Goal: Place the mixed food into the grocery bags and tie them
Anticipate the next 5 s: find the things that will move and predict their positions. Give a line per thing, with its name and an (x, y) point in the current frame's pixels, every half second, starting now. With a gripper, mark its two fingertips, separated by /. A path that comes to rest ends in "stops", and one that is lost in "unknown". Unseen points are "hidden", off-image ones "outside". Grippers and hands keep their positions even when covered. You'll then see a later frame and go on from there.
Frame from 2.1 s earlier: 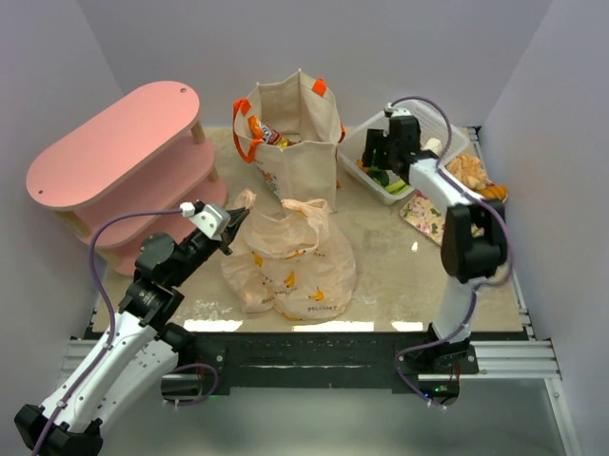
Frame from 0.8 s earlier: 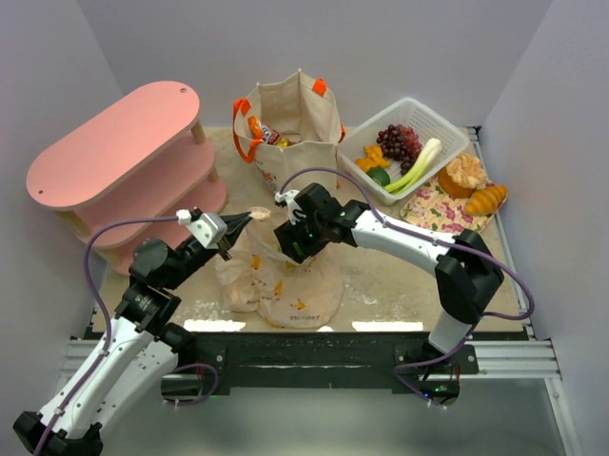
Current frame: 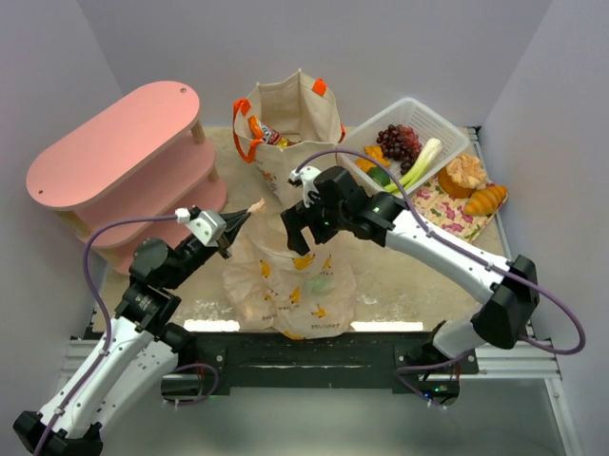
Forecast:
dark purple grapes: (396, 145) hidden (396, 145) hidden hidden (403, 117) (325, 193) (288, 236) (274, 246) (289, 244) (281, 257)
robot's right gripper: (290, 245)/(316, 225) (338, 181)/(367, 172) (378, 156)/(409, 151) (383, 148)/(406, 138) (398, 143)/(400, 141) (420, 85)/(424, 84) (322, 188)/(324, 186) (281, 231)/(282, 228) (271, 239)/(273, 237) (289, 235)/(292, 234) (282, 243)/(304, 227)

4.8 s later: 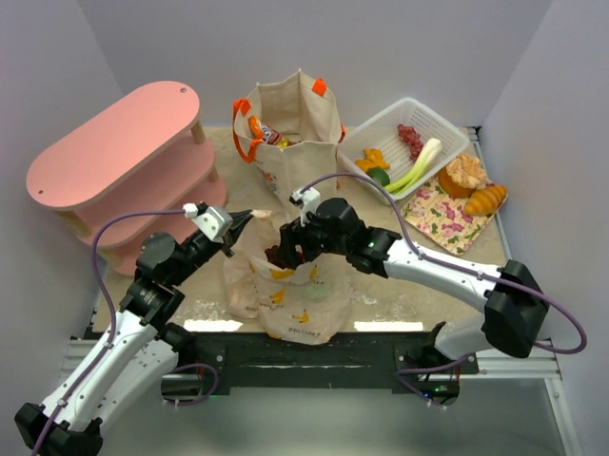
red grapes: (410, 141) hidden hidden hidden hidden (406, 143) (394, 129) (323, 199) (289, 243) (270, 231) (273, 246)
robot's right gripper: (275, 254)/(294, 240) (349, 167)/(375, 162) (376, 144)/(398, 139) (398, 151)/(416, 145) (408, 146)/(427, 139) (414, 142)/(415, 142) (421, 100)/(422, 100) (331, 196)/(331, 195) (296, 236)/(297, 235) (270, 217)/(270, 215) (285, 246)/(286, 245)

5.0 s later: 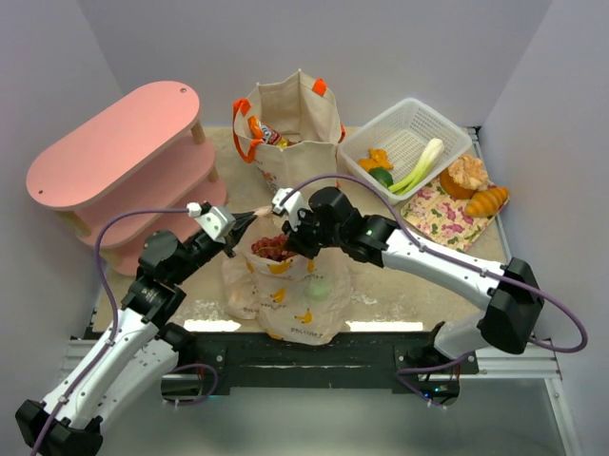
robot's right gripper: (286, 246)/(287, 245) (283, 246)/(297, 224) (369, 149)/(388, 144) (362, 151)/(379, 149) (369, 155)/(385, 153) (382, 155)/(382, 155) (378, 145)/(395, 142) (373, 159)/(391, 156) (367, 157)/(386, 155) (367, 156)/(383, 154) (374, 152)/(375, 151)

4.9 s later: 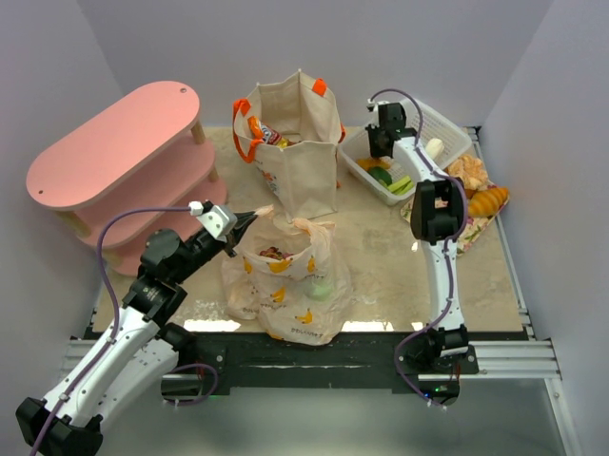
banana-print plastic bag: (287, 276) (287, 276) (287, 276) (287, 276) (287, 277) (287, 278) (288, 278) (288, 278) (288, 277) (288, 235) (305, 247)
green toy watermelon: (320, 289) (320, 289) (320, 289) (320, 289) (320, 289) (320, 289) (320, 289) (320, 289) (320, 289) (324, 268) (336, 255)
orange ginger-shaped piece: (373, 161) (383, 148) (360, 161) (290, 222) (280, 242) (278, 265) (271, 258) hidden hidden hidden hidden
robot's left gripper: (256, 213)/(256, 213) (255, 213)/(255, 213) (255, 214)/(255, 214) (255, 213)/(255, 213) (253, 212)/(253, 212) (251, 211)/(251, 211) (252, 212)/(252, 212) (253, 212)/(253, 212) (254, 213)/(254, 213) (222, 171)/(222, 171) (238, 198)/(238, 198)
robot's right gripper: (373, 153)/(375, 153) (389, 138)/(389, 138) (356, 141)/(357, 141) (281, 211)/(281, 210) (276, 232)/(277, 232) (274, 256)/(274, 256) (281, 245)/(298, 241) (290, 216)/(314, 209) (302, 230)/(316, 221) (325, 157)/(326, 157) (345, 214)/(350, 212)

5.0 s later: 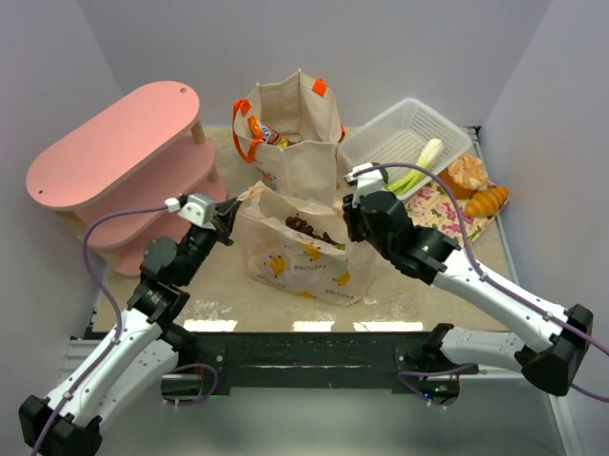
golden croissant: (486, 201) (486, 201) (486, 201) (486, 201) hidden hidden (363, 147) (312, 207) (299, 235) (299, 248) (304, 258)
robot's right gripper: (345, 214)/(350, 212) (365, 152)/(407, 147) (468, 173)/(495, 190) (472, 203)/(488, 215) (478, 206)/(482, 210) (507, 186)/(507, 186) (355, 171)/(356, 171) (325, 220)/(326, 219) (314, 255)/(314, 254) (317, 270)/(318, 269) (289, 229)/(306, 207)

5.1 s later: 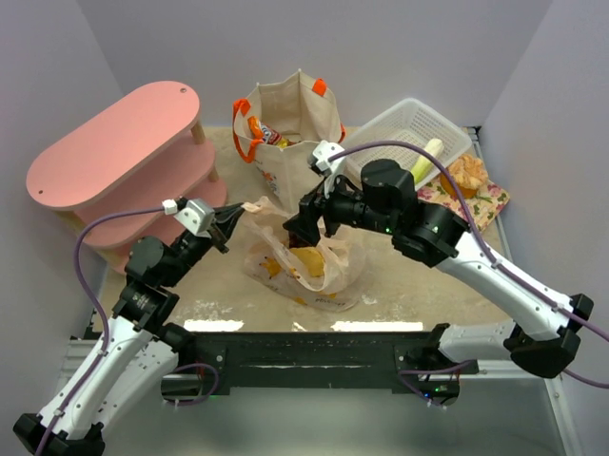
banana-print plastic bag: (303, 257) (303, 257) (304, 258) (298, 265) (294, 269) (294, 269) (293, 270) stops
dark purple grapes: (303, 240) (303, 240) (308, 248) (307, 268) (297, 269) (297, 268) hidden hidden hidden hidden (297, 268)
golden croissant: (306, 260) (306, 260) (315, 275) hidden hidden hidden hidden hidden hidden hidden hidden
robot's left gripper: (244, 204)/(244, 204) (246, 205)/(246, 205) (243, 200)/(260, 218) (244, 195)/(267, 235) (269, 198)/(284, 238) (285, 212)/(291, 246) (291, 226)/(291, 226) (281, 215)/(281, 215) (278, 217)/(278, 217) (276, 218)/(276, 218) (266, 212)/(266, 212)
robot's right gripper: (283, 224)/(300, 201) (265, 224)/(275, 207) (270, 191)/(270, 191) (274, 193)/(274, 193) (274, 213)/(274, 213) (278, 212)/(278, 212) (279, 216)/(280, 211) (308, 244)/(316, 209) (291, 265)/(294, 232) (286, 282)/(286, 252) (305, 235)/(305, 235)

